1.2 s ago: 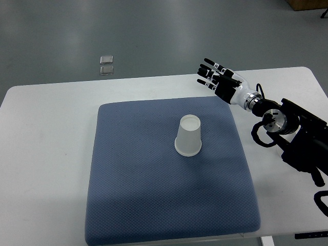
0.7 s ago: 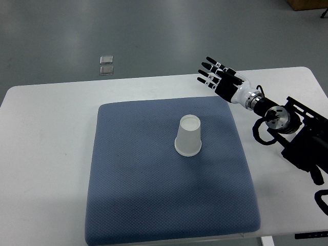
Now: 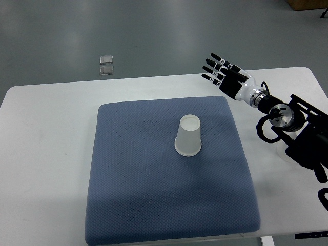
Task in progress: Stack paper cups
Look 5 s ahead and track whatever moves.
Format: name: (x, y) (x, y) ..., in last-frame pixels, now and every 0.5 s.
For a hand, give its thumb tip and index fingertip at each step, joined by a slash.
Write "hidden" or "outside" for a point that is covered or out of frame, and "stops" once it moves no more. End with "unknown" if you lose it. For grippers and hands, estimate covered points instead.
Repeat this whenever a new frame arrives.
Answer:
white paper cup: (296, 145) (296, 145) (296, 145) (296, 145) (296, 145) (296, 145) (296, 144) (294, 141) (286, 120) (239, 104) (203, 103)
black and white robot hand: (220, 70)/(211, 54) (236, 64)/(227, 42) (260, 72)/(255, 42) (299, 103)/(281, 71) (316, 132)/(290, 101) (315, 142)/(290, 112) (310, 148)/(288, 123) (304, 147)/(287, 130) (296, 126)/(279, 110) (251, 109)/(231, 93) (216, 107)/(193, 92)

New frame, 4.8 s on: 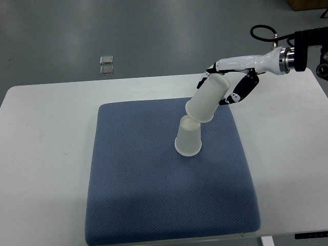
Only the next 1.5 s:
white paper cup: (207, 98) (197, 109) (193, 119) (190, 129)
black and white robot hand: (220, 103)/(198, 88) (211, 113)/(187, 99) (204, 110)/(185, 88) (198, 107)/(183, 77)

